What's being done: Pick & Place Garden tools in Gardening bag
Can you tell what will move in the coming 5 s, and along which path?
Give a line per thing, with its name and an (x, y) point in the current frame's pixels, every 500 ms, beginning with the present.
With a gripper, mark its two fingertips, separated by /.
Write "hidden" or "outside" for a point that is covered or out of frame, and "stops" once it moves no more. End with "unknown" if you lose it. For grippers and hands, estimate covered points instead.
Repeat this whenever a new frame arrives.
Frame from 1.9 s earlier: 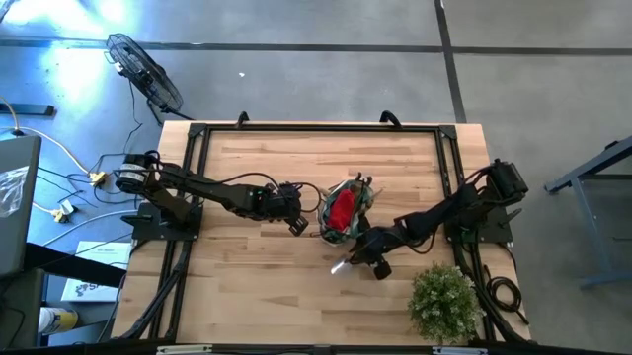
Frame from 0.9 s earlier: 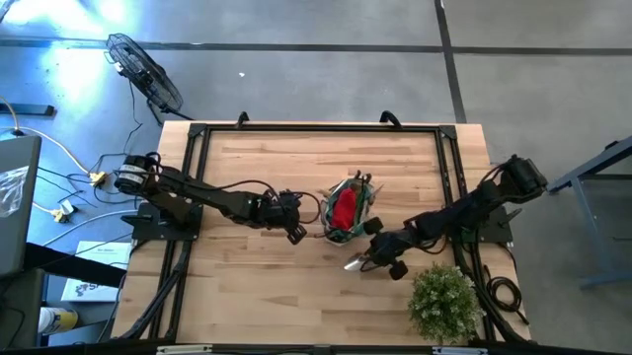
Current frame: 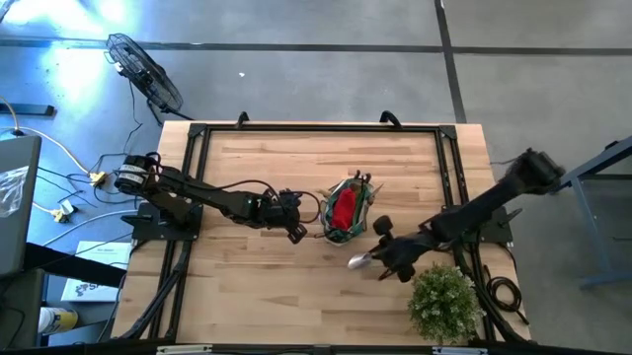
small metal garden trowel: (366, 258) (385, 251) (400, 244) (410, 240) (398, 244) (398, 245) (394, 249) (392, 249) (390, 247) (387, 244) (385, 242)
robot's left gripper: (298, 213)/(298, 213) (297, 215)/(297, 215) (290, 222)/(290, 222) (290, 226)/(290, 226) (307, 238)/(307, 238) (329, 245)/(329, 245) (351, 251)/(351, 251) (358, 249)/(358, 251) (366, 237)/(366, 256) (378, 229)/(380, 249) (383, 232)/(383, 251)
robot's right gripper: (371, 255)/(370, 252) (393, 252)/(391, 248) (408, 252)/(407, 248) (412, 243)/(411, 239) (397, 250)/(396, 245) (395, 250)/(394, 246) (393, 258)/(392, 254) (389, 254)/(388, 249) (385, 247)/(384, 243) (384, 244)/(382, 240) (381, 242)/(380, 237)

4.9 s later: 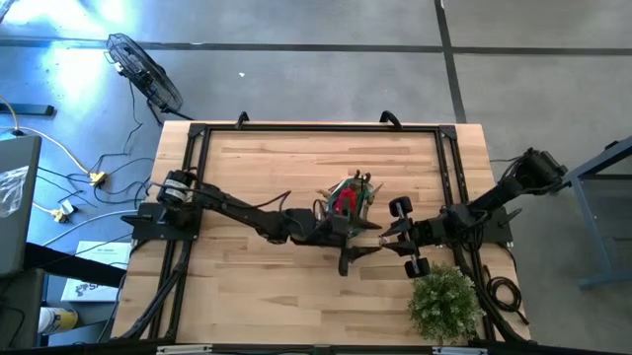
small metal garden trowel: (385, 243) (383, 241) (380, 240) (378, 241) (376, 243) (377, 242) (378, 242) (378, 238) (385, 231) (394, 227) (392, 225)
robot's left gripper: (382, 228)/(382, 248) (389, 232)/(389, 252) (387, 232)/(388, 237) (385, 232)/(386, 238) (382, 239)/(382, 244) (381, 245)/(381, 250) (379, 245)/(379, 250) (379, 244)/(379, 249) (371, 231)/(373, 247) (346, 226)/(347, 243) (317, 235)/(317, 251)
robot's right gripper: (382, 243)/(381, 239) (381, 242)/(380, 238) (379, 243)/(377, 237) (374, 246)/(372, 237) (372, 251)/(369, 238) (370, 248)/(367, 237) (369, 248)/(367, 236) (369, 244)/(368, 240) (372, 237)/(372, 233) (391, 232)/(392, 228) (381, 228)/(382, 224)

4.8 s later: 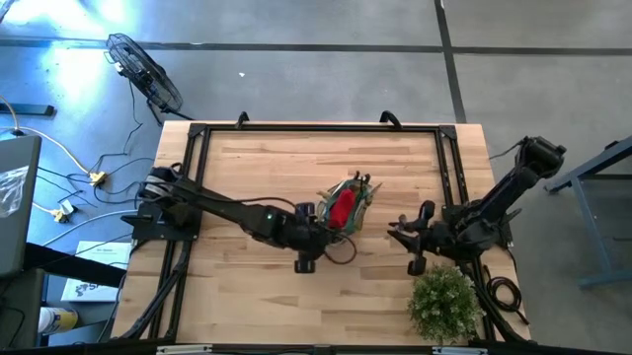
small metal garden trowel: (397, 226) (384, 224) (375, 227) (367, 234) (355, 236) (352, 232) (345, 230) (344, 227) stops
robot's left gripper: (323, 231)/(323, 247) (326, 228)/(327, 245) (328, 213)/(330, 231) (297, 216)/(301, 233) (282, 225)/(286, 242) (272, 229)/(278, 245) stops
robot's right gripper: (389, 231)/(390, 227) (372, 227)/(372, 223) (368, 232)/(368, 228) (360, 240)/(360, 236) (346, 242)/(347, 238) (344, 235)/(345, 231) (338, 232)/(339, 229) (338, 228)/(339, 224) (338, 228)/(339, 225) (334, 234)/(335, 231) (334, 234)/(335, 231)

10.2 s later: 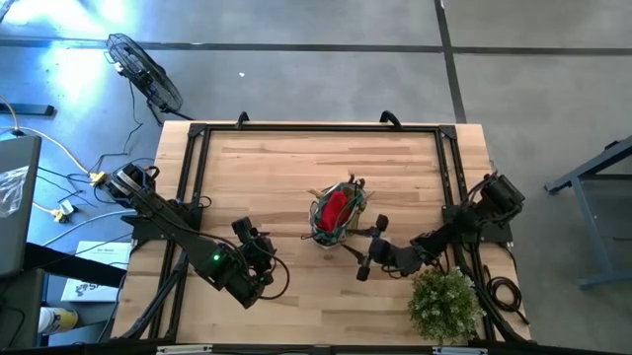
robot's left gripper: (270, 233)/(276, 248) (271, 234)/(277, 249) (271, 233)/(277, 248) (271, 233)/(277, 248) (272, 232)/(278, 247) (272, 232)/(278, 247) (272, 232)/(278, 247) (271, 229)/(277, 244) (278, 235)/(278, 237) (274, 216)/(274, 217) (271, 209)/(271, 209)
robot's right gripper: (341, 244)/(346, 232) (350, 241)/(357, 229) (362, 228)/(364, 223) (348, 224)/(348, 224) (343, 230)/(343, 230) (341, 231)/(341, 231) (343, 236)/(343, 236) (358, 232)/(359, 225) (382, 214)/(382, 214) (398, 216)/(398, 216) (413, 228)/(413, 228)

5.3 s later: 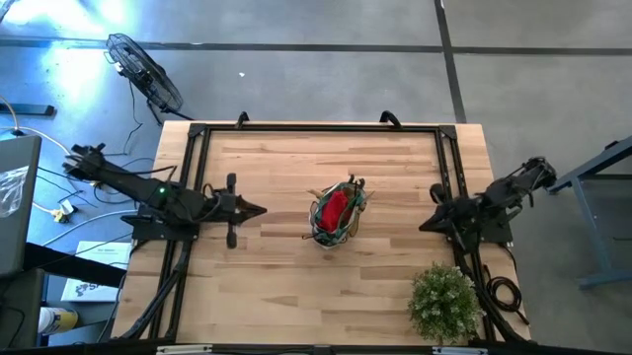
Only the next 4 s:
robot's left gripper: (268, 210)/(268, 210) (262, 210)/(262, 210) (260, 224)/(260, 224) (257, 232)/(257, 232) (250, 228)/(250, 228) (246, 227)/(246, 227) (246, 223)/(246, 223) stops
robot's right gripper: (418, 229)/(418, 229) (413, 237)/(413, 237) (407, 237)/(407, 237) stops

